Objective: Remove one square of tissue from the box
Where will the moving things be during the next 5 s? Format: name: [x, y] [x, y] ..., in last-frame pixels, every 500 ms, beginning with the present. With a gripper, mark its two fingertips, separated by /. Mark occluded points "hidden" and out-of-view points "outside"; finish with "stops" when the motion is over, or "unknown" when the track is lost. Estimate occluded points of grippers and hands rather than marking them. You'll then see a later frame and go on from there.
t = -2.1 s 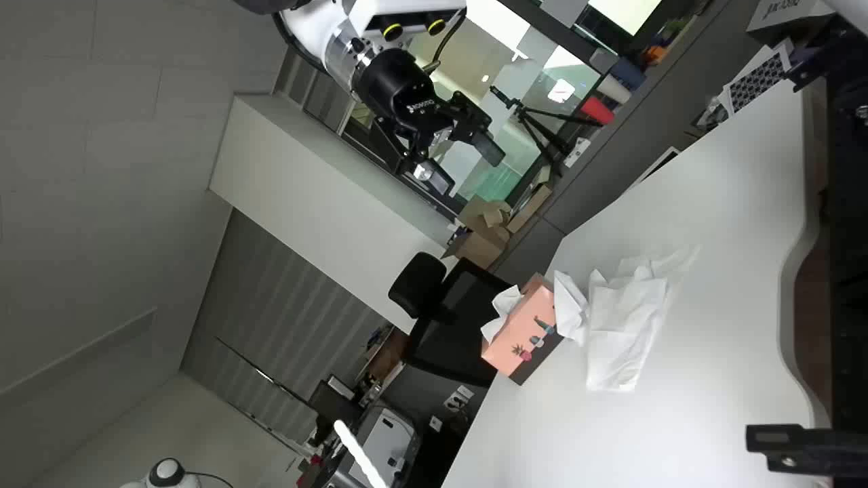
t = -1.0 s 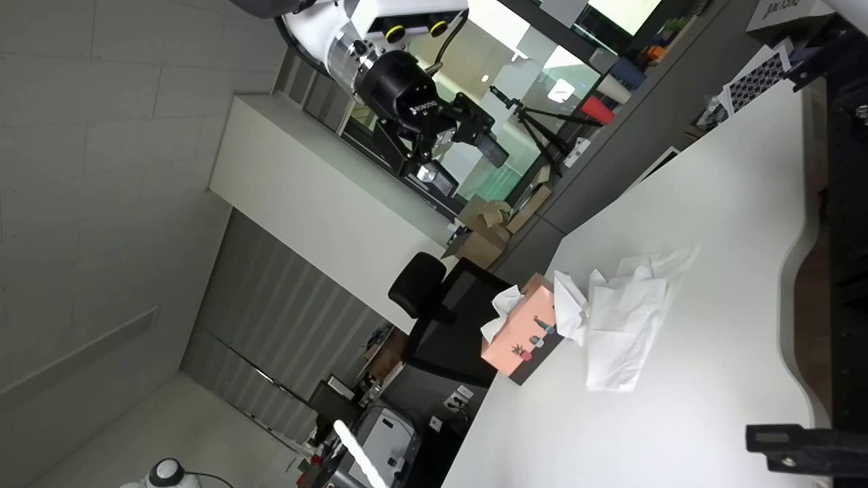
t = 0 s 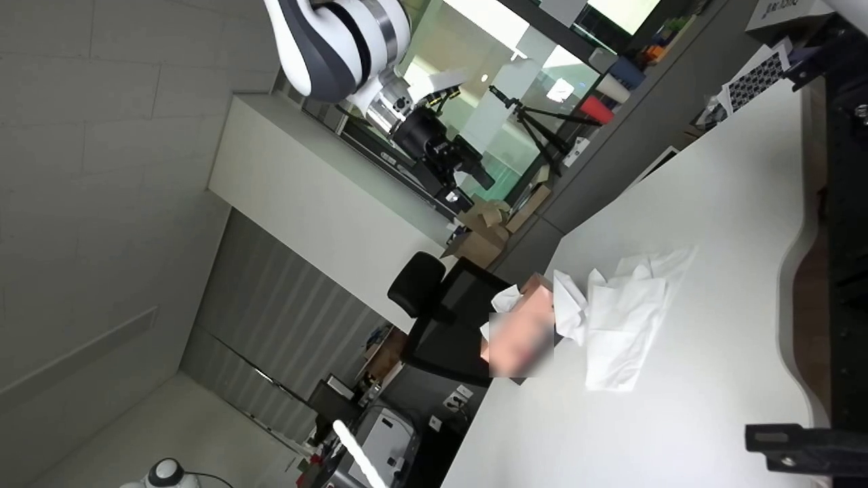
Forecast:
black two-finger gripper: [468, 209]/[490, 186] [479, 217]/[494, 195] [480, 217]/[494, 197] [481, 219]/[492, 199] [481, 227]/[489, 207] [480, 247]/[480, 230] [484, 259]/[483, 242] [494, 273]/[490, 258] [506, 288]/[499, 275] [518, 298]/[509, 289] [509, 304]/[507, 298]

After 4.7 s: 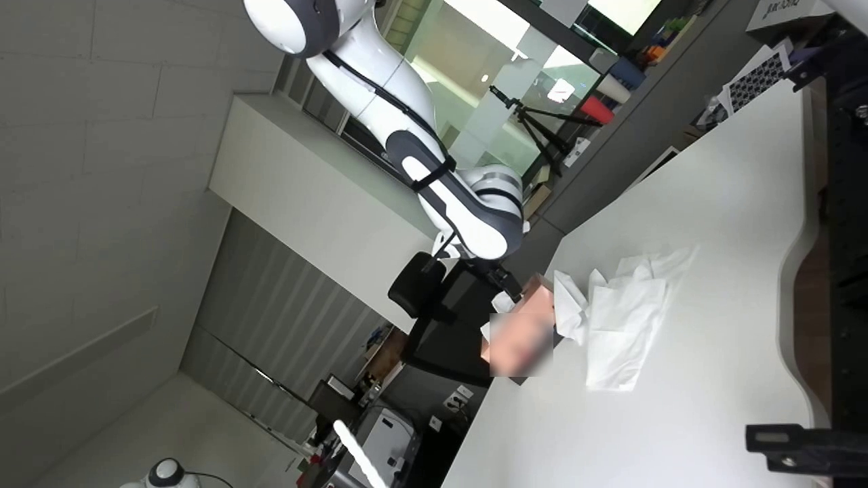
white tissue sheet: [503, 313] [504, 313] [500, 309] [495, 305] [490, 301] [482, 288] [485, 277] [524, 276] [565, 289] [586, 286] [596, 298]
black two-finger gripper: [518, 300]/[511, 293] [502, 307]/[504, 303] [489, 302]/[491, 298] [476, 295]/[478, 292] [464, 289]/[465, 286] [447, 266]/[449, 263] [442, 249]/[443, 246] [471, 253]/[473, 250] [517, 267]/[519, 264] [525, 258]/[526, 256] [544, 273]/[546, 271]

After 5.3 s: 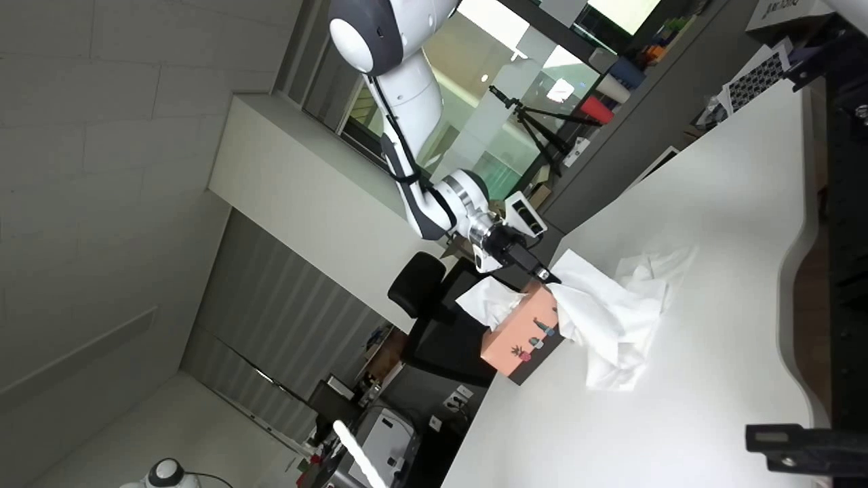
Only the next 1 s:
white tissue sheet: [601, 306] [600, 323] [591, 335]
black two-finger gripper: [557, 285]/[559, 282] [569, 305]/[570, 302] [555, 308]/[552, 295]

